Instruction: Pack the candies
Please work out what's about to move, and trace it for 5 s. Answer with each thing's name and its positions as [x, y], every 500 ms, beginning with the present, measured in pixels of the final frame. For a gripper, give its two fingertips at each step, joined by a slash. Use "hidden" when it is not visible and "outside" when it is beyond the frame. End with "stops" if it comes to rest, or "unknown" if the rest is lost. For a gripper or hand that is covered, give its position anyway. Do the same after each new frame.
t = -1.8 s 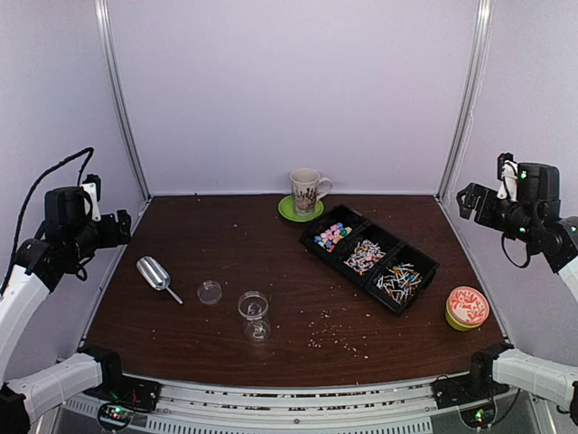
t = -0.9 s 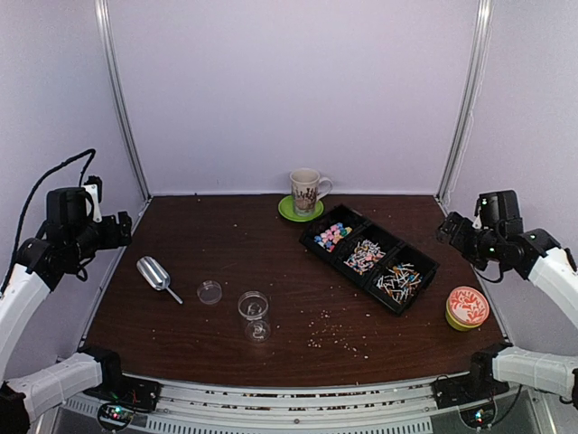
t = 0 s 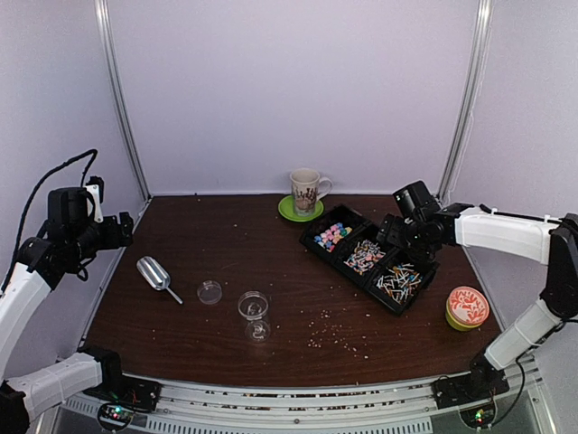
black three-compartment candy tray: [368, 258] [368, 258] [369, 258] [364, 259] [345, 259] [343, 259] [342, 259] [342, 259] [336, 259] [318, 256] [294, 254]
robot's right gripper: [382, 233]/[412, 247] [377, 243]/[404, 254] [380, 248]/[399, 255] [380, 252]/[395, 256] [364, 249]/[377, 250] [339, 243]/[352, 241] [350, 242]/[372, 240] [357, 250]/[377, 250] [358, 252]/[368, 252] [337, 245]/[345, 244] [308, 238]/[315, 237]

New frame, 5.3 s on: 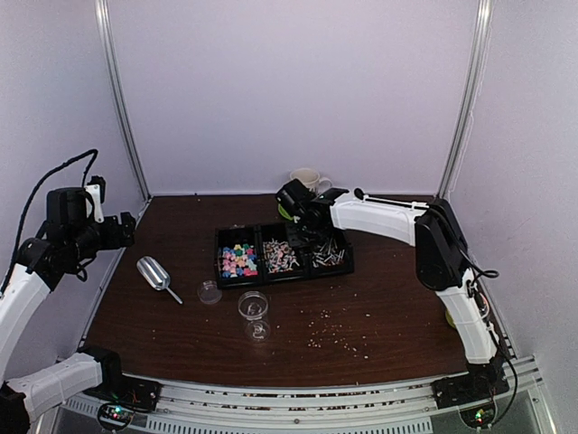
metal scoop: [157, 277] [157, 277] [157, 277] [157, 277] [157, 277] [158, 277] [161, 275] [162, 272] [163, 259] [180, 248] [218, 243]
robot's left gripper: [99, 226]/[134, 222] [106, 231]/[141, 229] [114, 252]/[147, 248] [125, 266]/[148, 259] [133, 268]/[151, 260] [138, 266]/[150, 260] [146, 263]/[148, 262] [148, 262]/[149, 261] [144, 246]/[145, 245] [162, 232]/[162, 231] [202, 221]/[203, 220]
robot's right gripper: [299, 239]/[308, 238] [301, 223]/[325, 215] [324, 231]/[354, 220] [337, 238]/[366, 227] [339, 247]/[368, 236] [339, 247]/[368, 235] [339, 248]/[368, 236] [339, 248]/[369, 236] [332, 249]/[361, 232] [303, 266]/[331, 232] [270, 291]/[298, 249]

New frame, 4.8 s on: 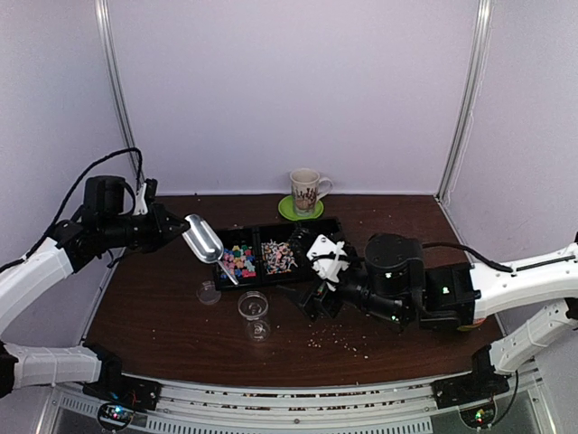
metal scoop: [207, 244] [243, 239] [252, 236] [261, 233] [271, 230] [271, 230] [270, 230] [289, 229] [346, 212] [365, 209] [372, 209]
robot's left gripper: [188, 226]/[189, 225] [224, 220]/[225, 219] [244, 212]/[245, 211] [249, 212]/[250, 211] [250, 211]/[251, 210] [252, 212]/[253, 211] [253, 211]/[255, 207] [223, 221]/[247, 202] [189, 244]/[220, 234] [192, 271]/[223, 273] [212, 285]/[240, 295]
robot's right gripper: [279, 288]/[307, 246] [265, 282]/[292, 250] [269, 269]/[287, 252] [281, 258]/[293, 249] [283, 256]/[292, 249] [283, 255]/[291, 249] [286, 251]/[288, 249] [307, 247]/[309, 245] [360, 229]/[362, 228] [380, 226]/[382, 225] [384, 226]/[386, 225]

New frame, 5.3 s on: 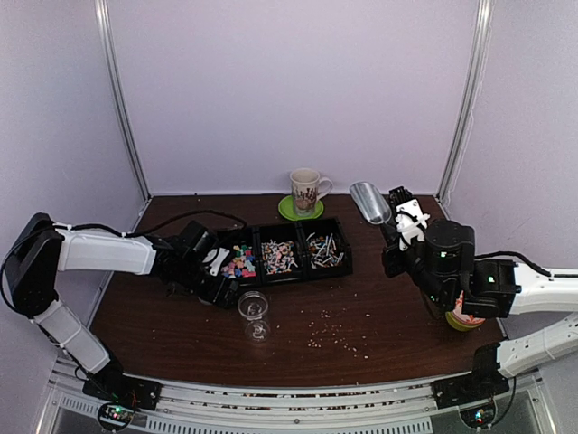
clear plastic jar: [255, 316] [255, 316] [258, 317] [266, 322] [278, 327] [283, 327] stops
clear round lid: [209, 292] [209, 292] hidden [226, 304] [242, 305] stops
robot's left gripper: [213, 292]/[241, 303] [218, 298]/[245, 309] [223, 305]/[248, 315] [237, 309]/[261, 317] [261, 299]/[285, 307] [270, 262]/[297, 273] [230, 195]/[257, 208] [225, 206]/[244, 226] [234, 223]/[246, 238] [241, 226]/[247, 236] [240, 228]/[246, 239]

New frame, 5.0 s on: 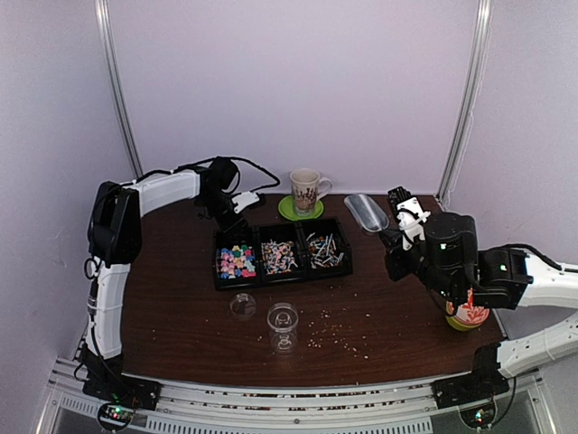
black three-compartment candy tray: [282, 253] [282, 254] [278, 260] [264, 263] [248, 266] [244, 267] [244, 267] [245, 266] [243, 262] [238, 257] [234, 255]
metal scoop: [370, 218] [370, 218] [368, 216] [361, 220] [352, 224] [344, 225] [338, 230] [337, 232] [330, 229] [319, 224] [302, 238]
clear round lid: [243, 306] [243, 306] [245, 312] [247, 315] [249, 318] [249, 318] [249, 318] [253, 320] stops
robot's left gripper: [240, 228]/[246, 238] [239, 234]/[243, 240] [227, 251]/[230, 256] [211, 262]/[214, 266] [189, 276]/[194, 280] [191, 261]/[205, 269] [190, 275]/[203, 282] [195, 281]/[200, 284] [199, 283]/[201, 284] [191, 271]/[194, 272] [189, 269]/[192, 270]
robot's right gripper: [382, 233]/[384, 232] [381, 234]/[384, 233] [379, 233]/[381, 232] [378, 233]/[380, 232] [367, 239]/[369, 238] [357, 238]/[359, 236] [352, 242]/[354, 241] [351, 245]/[353, 244] [352, 240]/[354, 239] [335, 234]/[337, 232] [312, 243]/[314, 241]

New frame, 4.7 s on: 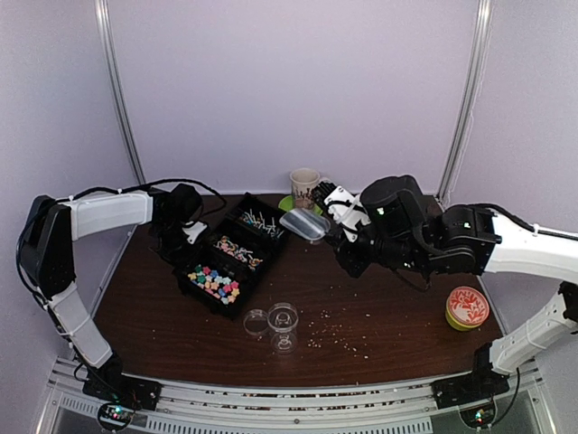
black three-compartment candy tray: [234, 255] [235, 256] [241, 246] [248, 236] [259, 223] [260, 220] [254, 228] [242, 241] [238, 244] stops
metal scoop: [311, 229] [293, 248] [313, 234] [333, 221] [341, 215] [341, 215] [329, 221] [297, 245] [267, 272] [253, 282] [247, 284]
robot's left gripper: [189, 270]/[192, 271] [190, 270]/[193, 271] [193, 272]/[196, 273] [206, 265]/[208, 266] [226, 262]/[228, 261] [232, 260]/[233, 259] [223, 266]/[225, 266] [199, 271]/[202, 271] stops
robot's right gripper: [327, 237]/[329, 235] [308, 250]/[310, 248] [322, 248]/[324, 246] [352, 231]/[354, 229] [359, 227]/[361, 225] [359, 227]/[361, 225] [354, 231]/[356, 230] [307, 246]/[309, 244] [280, 269]/[281, 267] [272, 281]/[273, 278] [268, 281]/[269, 279]

